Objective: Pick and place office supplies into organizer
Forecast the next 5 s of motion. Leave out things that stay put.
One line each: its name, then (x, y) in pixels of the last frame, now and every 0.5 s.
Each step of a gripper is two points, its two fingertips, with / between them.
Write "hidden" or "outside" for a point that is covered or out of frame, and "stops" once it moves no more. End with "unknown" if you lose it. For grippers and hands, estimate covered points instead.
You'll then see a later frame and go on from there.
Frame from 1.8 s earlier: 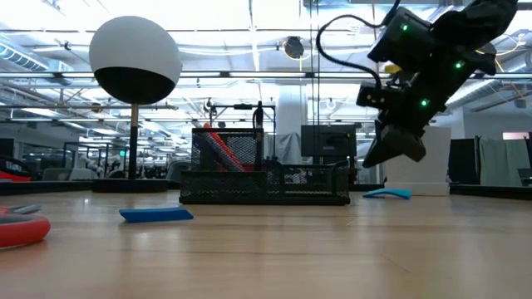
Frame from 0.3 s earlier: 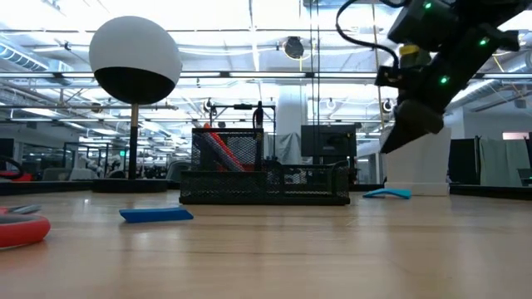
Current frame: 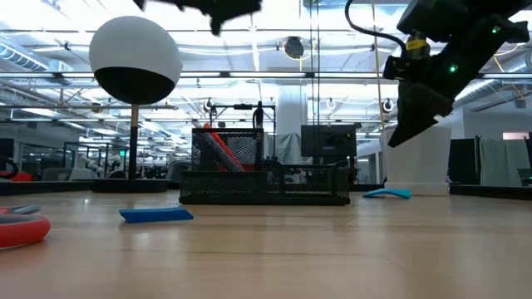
left gripper: (260, 7)/(258, 6) (304, 81)/(303, 78) (324, 110)/(322, 107) (340, 138)/(338, 135) (347, 151)/(345, 148) (351, 155)/(349, 152) (356, 160)/(354, 157) (365, 177)/(363, 175) (368, 177)/(365, 175) (367, 181)/(365, 179) (366, 188)/(363, 186)
right gripper: (391, 147)/(388, 145) (406, 160)/(402, 158) (406, 164)/(402, 162) (413, 167)/(409, 164) (415, 172)/(412, 168) (414, 177)/(411, 174) (415, 178)/(412, 175) (419, 184)/(416, 181) (416, 196)/(413, 193) (408, 199)/(405, 195) (405, 198)/(402, 195)

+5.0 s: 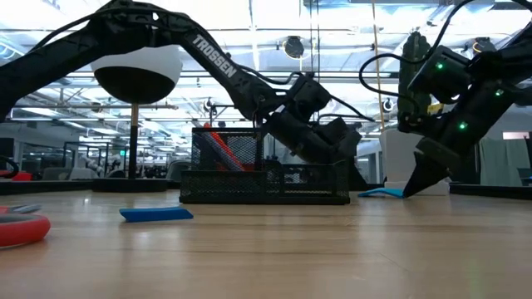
light blue sticky note pad: (382, 193) (381, 193) (379, 192) (378, 192) (380, 193) (381, 193) (373, 187) stops
left gripper: (366, 188)/(363, 186) (359, 194)/(357, 192) (358, 194)/(355, 192) (357, 194)/(354, 192) (357, 194)/(354, 192) (357, 194)/(354, 192) (356, 194)/(354, 192) (356, 194)/(353, 192) (355, 194)/(352, 192) (353, 194)/(351, 192) (343, 187)/(340, 185)
right gripper: (405, 198)/(402, 195) (403, 196)/(401, 193) (398, 195)/(396, 192) (397, 196)/(393, 191) (404, 196)/(398, 187) (406, 197)/(394, 180) (386, 192)/(378, 176) (373, 189)/(368, 173) (370, 186)/(368, 174) (370, 185)/(371, 176) (373, 185)/(375, 178)

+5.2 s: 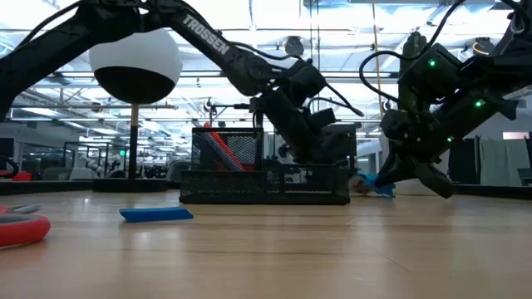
light blue sticky note pad: (372, 184) (371, 170) (362, 147) (353, 125) (345, 109) (329, 108) (311, 136) (306, 142) (303, 145) (307, 165) (309, 179)
left gripper: (336, 183)/(333, 181) (333, 164)/(331, 162) (320, 114)/(318, 113) (306, 76)/(304, 75) (288, 63)/(286, 62) (271, 22)/(269, 21) (266, 2)/(264, 0) outside outside outside outside
right gripper: (375, 185)/(377, 179) (376, 167)/(377, 161) (370, 143)/(370, 138) (366, 121)/(365, 116) (362, 106)/(361, 100) (349, 103)/(347, 96) (331, 129)/(327, 121) (325, 135)/(322, 127) (322, 137)/(320, 129) (320, 140)/(316, 130) (315, 135)/(309, 123)

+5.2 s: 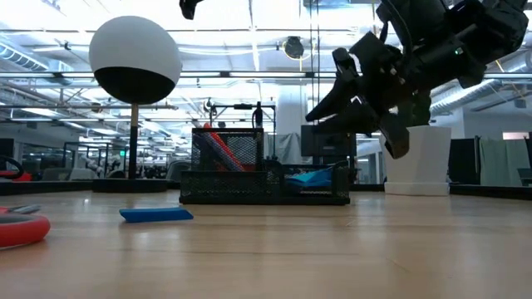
left gripper: outside outside outside (220, 6)/(219, 3) (209, 7)/(208, 4) (204, 21)/(203, 16) (198, 55)/(202, 43) (156, 110)/(161, 105) (156, 135)/(163, 130) (167, 154)/(175, 146) (178, 172)/(188, 161)
right gripper: (313, 130)/(306, 119) (304, 112)/(301, 101) (303, 77)/(306, 70) (322, 42)/(322, 40) (318, 17)/(319, 14) (319, 35)/(319, 31) (321, 44)/(320, 39) stops

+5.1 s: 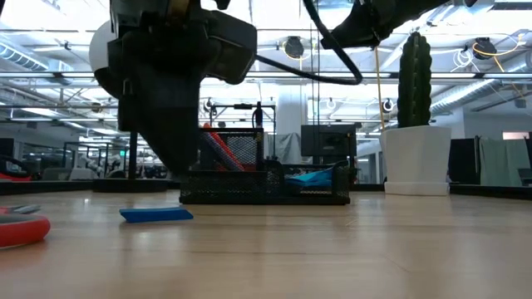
left gripper: (180, 176)/(190, 164) (160, 184)/(170, 178) (159, 187)/(168, 180) (166, 185)/(175, 177) (165, 184)/(175, 174) (162, 184)/(173, 170) (159, 184)/(172, 167) (151, 190)/(156, 181) (152, 210)/(142, 204) (151, 216)/(143, 211) (165, 192)/(163, 188)

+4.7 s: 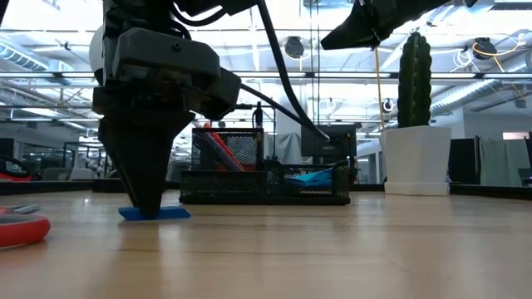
blue eraser: (154, 213) (168, 216) (174, 217) (174, 217) (174, 217) (174, 217) (175, 216) (176, 216) (177, 216) (194, 187) (213, 159)
left gripper: (150, 218)/(145, 213) (175, 175)/(175, 171) (195, 150)/(197, 147) (211, 138)/(214, 135) (221, 136)/(223, 132) (196, 186)/(201, 177) (177, 224)/(188, 213) (186, 223)/(191, 216) (188, 223)/(192, 216) (202, 189)/(206, 184) (220, 160)/(223, 156)

